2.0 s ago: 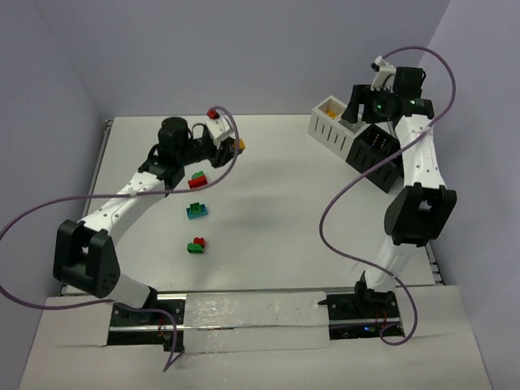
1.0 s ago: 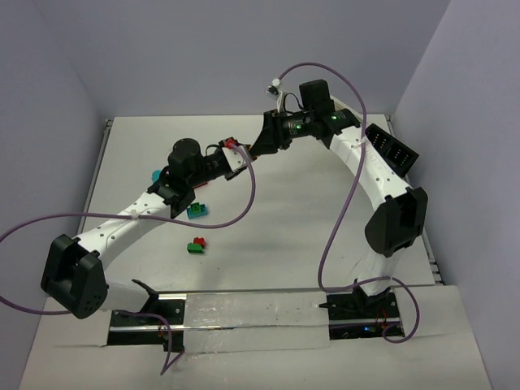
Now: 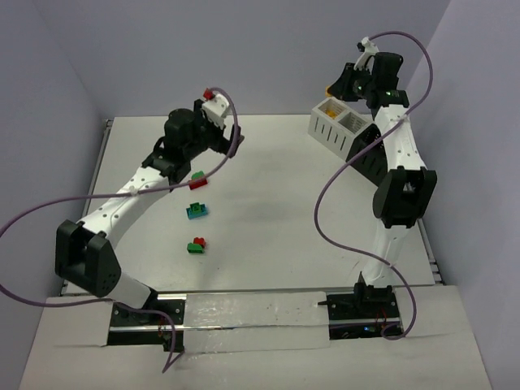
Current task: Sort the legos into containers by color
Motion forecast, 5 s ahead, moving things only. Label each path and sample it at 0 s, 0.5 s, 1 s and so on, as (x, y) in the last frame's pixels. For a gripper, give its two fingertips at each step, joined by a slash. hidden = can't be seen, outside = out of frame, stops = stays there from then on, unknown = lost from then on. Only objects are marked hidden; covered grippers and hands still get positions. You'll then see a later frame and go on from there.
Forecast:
yellow lego brick: (330, 91) (332, 109) (333, 108) (334, 111) (334, 111) (334, 111) hidden hidden hidden (334, 111) (334, 111)
teal oval lego brick: hidden (159, 180) (159, 180) (159, 180) (159, 180) (159, 180) (179, 159) (209, 136) (239, 143) hidden hidden
robot's left gripper: (220, 121)/(243, 137) (196, 127)/(220, 132) (184, 131)/(209, 134) (169, 138)/(193, 139) (147, 174)/(171, 171) (148, 183)/(170, 178) (157, 186)/(169, 183) (208, 132)/(219, 139) (236, 143)/(245, 155) (245, 144)/(253, 157) (249, 147)/(257, 160)
robot's right gripper: (329, 91)/(332, 91) (331, 105)/(334, 105) (331, 102)/(336, 102) (321, 100)/(340, 100) (298, 91)/(322, 84) (302, 104)/(325, 98) (297, 109)/(320, 105) (260, 136)/(274, 133) (249, 143)/(259, 137) (243, 150)/(253, 144) (248, 156)/(253, 154)

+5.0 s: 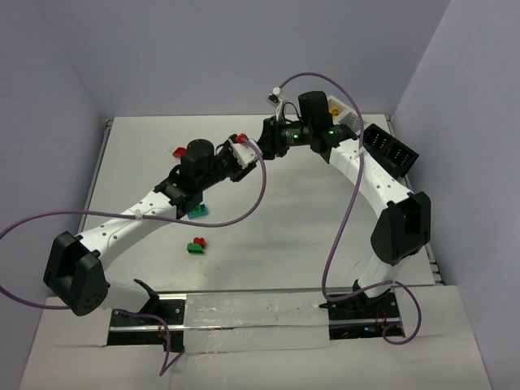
teal oval lego brick: hidden (325, 120) (377, 117) (381, 123) (391, 135) hidden hidden hidden hidden hidden hidden
red rounded lego brick: (180, 153) (180, 153) hidden hidden hidden hidden (180, 153) (180, 153) (180, 155) (180, 159) (179, 164)
robot's left gripper: (249, 147)/(257, 160) (234, 140)/(255, 159) (219, 134)/(242, 145) (217, 136)/(239, 146) (218, 136)/(239, 146) (216, 141)/(237, 151) (196, 136)/(219, 143) (171, 133)/(186, 148) (184, 145)/(185, 165) (186, 154)/(184, 171) (184, 165)/(182, 173)
robot's right gripper: (247, 156)/(252, 154) (324, 120)/(331, 119) (374, 118)/(384, 118) (379, 123)/(389, 123) (387, 136)/(397, 135) (395, 150)/(406, 148) (386, 153)/(410, 150) (359, 133)/(384, 129) (357, 136)/(381, 132) (356, 136)/(380, 133) (350, 136)/(373, 133)

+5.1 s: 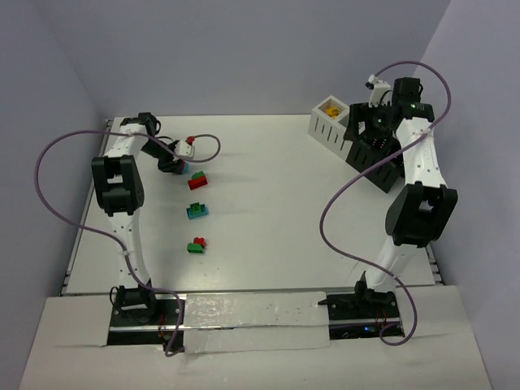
small teal lego brick: (184, 167) (223, 132) (249, 145) (254, 146) (257, 148) (257, 150) (258, 152) (282, 146) (378, 141) (396, 150) (396, 155)
red rounded lego brick: (179, 165) (216, 131) (241, 146) (246, 147) (249, 149) (249, 150) (249, 152) (239, 144) (251, 139) (254, 135) (255, 138)
robot's left gripper: (184, 165)/(182, 173) (225, 130)/(226, 140) (250, 144)/(250, 152) (256, 147)/(255, 156) (258, 149)/(257, 158) (258, 149)/(257, 163) (254, 155)/(253, 163) (246, 148)/(246, 157) (255, 142)/(257, 150) (256, 138)/(259, 145) (255, 138)/(258, 146)
robot's right gripper: (344, 138)/(366, 135) (289, 128)/(303, 117) (261, 141)/(266, 125) (256, 153)/(260, 134) (254, 156)/(256, 143) (255, 155)/(256, 146) (257, 155)/(259, 146) (277, 150)/(280, 142) (381, 143)/(389, 139) (397, 147)/(407, 146) (388, 145)/(413, 141)

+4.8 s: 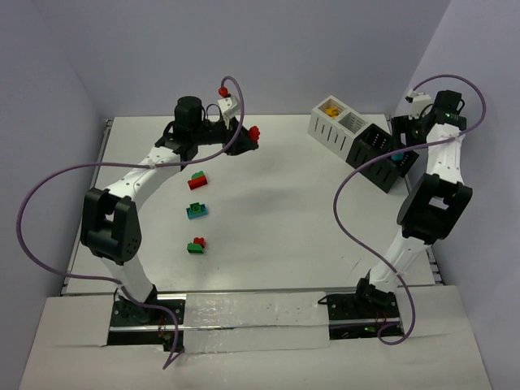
red rounded lego brick: (253, 134) (259, 146) (264, 152) hidden (294, 148) (362, 136) (384, 133) (373, 140) hidden hidden hidden
robot's left gripper: (255, 138)/(259, 145) (256, 149)/(260, 157) (263, 150)/(267, 159) (268, 152)/(272, 161) (266, 146)/(275, 166) (251, 137)/(267, 158) (216, 135)/(237, 146) (205, 142)/(225, 152) (192, 155)/(209, 167) (186, 168)/(201, 180) (187, 186)/(197, 194)
robot's right gripper: (392, 148)/(415, 145) (337, 125)/(358, 120) (273, 142)/(287, 139) (259, 151)/(273, 147) (265, 153)/(270, 151) (363, 131)/(370, 131) (382, 128)/(389, 128) (369, 131)/(382, 132) (362, 121)/(385, 122) (350, 108)/(375, 104) (343, 108)/(367, 104)

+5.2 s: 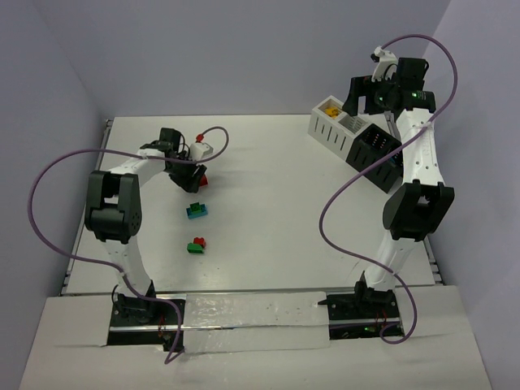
small green lego brick: hidden (202, 174) (204, 173) (227, 175) (249, 179) (252, 181) (253, 182) (254, 179) (290, 131) (350, 102) (353, 102)
long red lego brick: (198, 182) (201, 181) (204, 181) (225, 182) (245, 185) (245, 185) (246, 186) (245, 187) (247, 194) (250, 185) (254, 175)
robot's left gripper: (188, 183)/(198, 191) (191, 182)/(199, 188) (195, 184)/(199, 188) (219, 168)/(221, 174) (240, 176)/(239, 183) (241, 175)/(239, 181) (243, 174)/(241, 181) (243, 175)/(241, 181) (243, 184)/(241, 190) (243, 176)/(243, 183) (246, 170)/(246, 177)
robot's right gripper: (343, 108)/(367, 104) (342, 108)/(367, 104) (334, 114)/(357, 111) (280, 138)/(295, 137) (250, 164)/(262, 158) (249, 180)/(259, 173) (250, 182)/(254, 179) (251, 181)/(255, 178) (290, 132)/(295, 130) (348, 102)/(357, 102) (349, 103)/(358, 104)

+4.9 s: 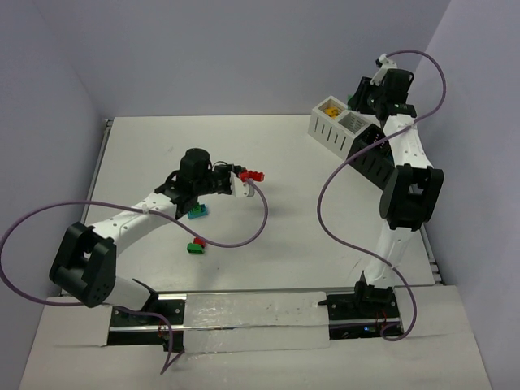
small green lego brick: (353, 101) (352, 112) (352, 125) hidden hidden hidden hidden hidden hidden hidden hidden
long red lego brick: (253, 175) (256, 170) (256, 169) (258, 163) (262, 156) (260, 147) (260, 142) (273, 134) (328, 108) (370, 130) (375, 133)
robot's left gripper: (246, 170)/(246, 177) (248, 165)/(248, 172) (248, 163)/(249, 170) (250, 155)/(251, 162) (253, 148)/(256, 155) (248, 139)/(251, 144) (250, 137)/(253, 142) (247, 130)/(256, 147) (228, 123)/(247, 146) (199, 125)/(224, 140) (197, 141)/(221, 153)
robot's right gripper: (350, 102)/(358, 103) (348, 112)/(357, 114) (340, 115)/(362, 118) (287, 130)/(302, 123) (276, 144)/(289, 144) (266, 141)/(272, 149) (261, 140)/(265, 147) (263, 140)/(265, 144) (339, 102)/(346, 102) (371, 135)/(379, 134) (379, 133)/(387, 131)

